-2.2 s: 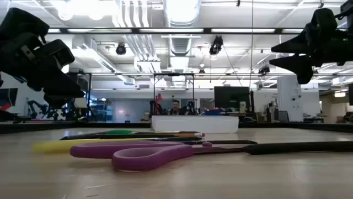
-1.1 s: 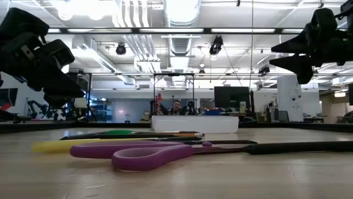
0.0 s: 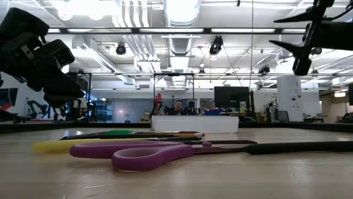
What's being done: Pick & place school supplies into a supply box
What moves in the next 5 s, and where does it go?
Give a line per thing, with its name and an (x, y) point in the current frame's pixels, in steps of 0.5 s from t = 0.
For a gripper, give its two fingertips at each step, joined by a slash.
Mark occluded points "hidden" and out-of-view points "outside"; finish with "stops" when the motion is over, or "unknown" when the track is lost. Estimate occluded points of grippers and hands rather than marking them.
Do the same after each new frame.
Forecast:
black pen: (306, 147) (306, 147) (306, 147) (309, 148) (307, 145) (273, 120) (242, 90) (268, 107) (243, 109) (205, 107) hidden
black click pen: (205, 143) (205, 143) (205, 143) (205, 143) (193, 142) (173, 141) stops
robot's left gripper: (79, 101)/(76, 97) (80, 100)/(77, 96) (82, 96)/(81, 90) (81, 96)/(80, 89) (81, 96)/(80, 90) (90, 83)/(89, 76) (91, 79)/(90, 72) stops
robot's right gripper: (272, 24)/(269, 41) (246, 55)/(252, 70) (304, 88)/(287, 95) (338, 140)/(302, 140) (315, 178)/(301, 171) (263, 92)/(263, 93) (241, 95)/(241, 95) (268, 107)/(268, 107) (238, 102)/(238, 102) (207, 108)/(207, 108) (194, 112)/(192, 112)

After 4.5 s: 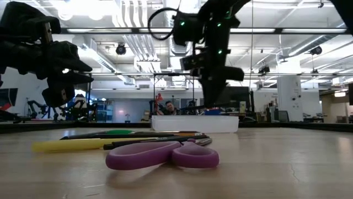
purple scissors: (167, 153) (167, 153) (167, 153) (167, 153) (167, 153) (168, 153) (172, 153) (202, 150) (227, 148) (234, 148) (234, 148)
robot's left gripper: (91, 79)/(90, 72) (91, 80)/(90, 72) (90, 81)/(90, 74) (88, 87)/(88, 80) (86, 75)/(85, 67) (97, 53)/(96, 45) (115, 46)/(114, 37) (114, 43)/(113, 34) (113, 46)/(111, 38) (103, 63)/(102, 56) (102, 67)/(101, 60)
robot's right gripper: (207, 108)/(207, 108) (194, 112)/(192, 112) (206, 88)/(200, 89) (207, 105)/(191, 103) (186, 104)/(162, 98) (184, 126)/(159, 117) (187, 160)/(167, 151) (202, 171)/(197, 169) (201, 90)/(201, 91) (217, 84)/(214, 86) (227, 132)/(207, 131)

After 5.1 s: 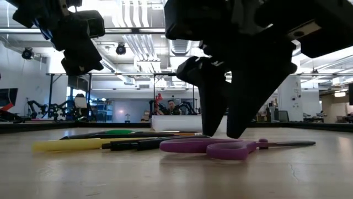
purple scissors: (234, 148) (234, 148) (246, 148) (238, 108) (212, 89) (195, 101) (187, 112) (185, 117) (185, 118) (185, 118) hidden
robot's left gripper: (102, 67)/(101, 60) (98, 73)/(97, 67) (96, 76)/(95, 70) (94, 81)/(92, 75) (87, 92)/(85, 87) (105, 80)/(106, 76) (109, 80)/(111, 75) (109, 80)/(111, 75) (88, 101)/(91, 99) (105, 94)/(106, 93) (99, 91)/(100, 90)
robot's right gripper: (230, 137)/(209, 135) (222, 176)/(209, 169) (223, 178)/(220, 175) (219, 115)/(217, 114) (182, 81)/(183, 81) (168, 100)/(169, 100) (170, 111)/(171, 111) (166, 113)/(166, 112) (178, 90)/(180, 89) (181, 99)/(185, 98) (180, 122)/(184, 120)

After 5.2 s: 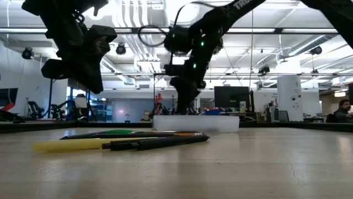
black pen: (95, 135) (95, 135) (95, 135) (95, 135) (95, 135) (82, 137) (141, 81) (191, 91) hidden hidden hidden
white plastic supply box: (196, 124) (196, 124) (196, 124) (196, 124) (196, 124) (196, 124) (196, 124) (196, 124) (191, 124) stops
robot's left gripper: (99, 92)/(101, 91) (95, 105)/(95, 105) (81, 111)/(92, 106) (86, 125)/(97, 122) (87, 135)/(96, 135) (85, 139)/(85, 139) (145, 82)/(145, 81) (194, 91)/(195, 91) (195, 116)/(196, 116) (184, 87)/(185, 86) (133, 58)/(135, 51)
robot's right gripper: (178, 110)/(182, 108) (197, 71)/(202, 71) (235, 80)/(240, 76) (263, 89)/(267, 85) (268, 82)/(276, 81) (265, 84)/(274, 82) (268, 62)/(272, 64) (264, 60)/(273, 63) (262, 60)/(274, 64) (256, 61)/(261, 65) (239, 92)/(225, 93)

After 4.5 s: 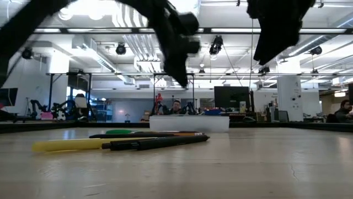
black click pen: (171, 142) (171, 142) (171, 142) (174, 141) (178, 139) (183, 138) (183, 138) (188, 125) (189, 80) (190, 110) hidden
black click pen: (152, 143) (152, 143) (152, 143) (154, 141) (156, 139) (158, 137) stops
yellow highlighter: (91, 144) (91, 144) (91, 144) (90, 143) (88, 140) (86, 138) stops
robot's left gripper: (184, 87)/(185, 86) (133, 58)/(135, 51) (117, 57)/(119, 51) (118, 60)/(119, 54) (117, 60)/(119, 55) (118, 61)/(119, 56) (118, 62)/(119, 57) (118, 62)/(120, 57) (118, 62)/(120, 57) (117, 66)/(118, 61) (108, 73)/(109, 67)
robot's right gripper: (256, 61)/(261, 65) (239, 92)/(225, 93) (214, 136)/(203, 133) (205, 153)/(196, 150) (208, 141)/(203, 138) (196, 123)/(188, 119) (190, 144)/(185, 140) (195, 139)/(194, 139) (190, 85)/(190, 85) (186, 110)/(186, 109) (193, 87)/(194, 86)

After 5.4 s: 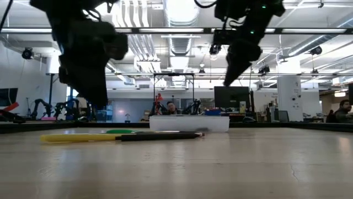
yellow highlighter: (86, 138) (86, 138) (86, 138) (86, 137) (114, 113) (170, 89) (194, 111) hidden hidden hidden hidden
robot's left gripper: (100, 109)/(104, 105) (96, 135)/(99, 135) (92, 132)/(96, 130) (85, 142)/(86, 142) (101, 103)/(101, 103) (175, 90)/(175, 90) (189, 114)/(189, 114) (185, 117)/(186, 118) (175, 77)/(175, 75) (129, 66)/(131, 59) (113, 67)/(115, 60)
robot's right gripper: (225, 86)/(224, 85) (234, 83)/(233, 83) (232, 80)/(231, 80) (232, 81)/(232, 80) (231, 80)/(232, 79) (247, 63)/(250, 63) (249, 65)/(253, 65) (249, 69)/(253, 69) (240, 62)/(238, 66) (197, 96)/(192, 97) (163, 124)/(160, 123)

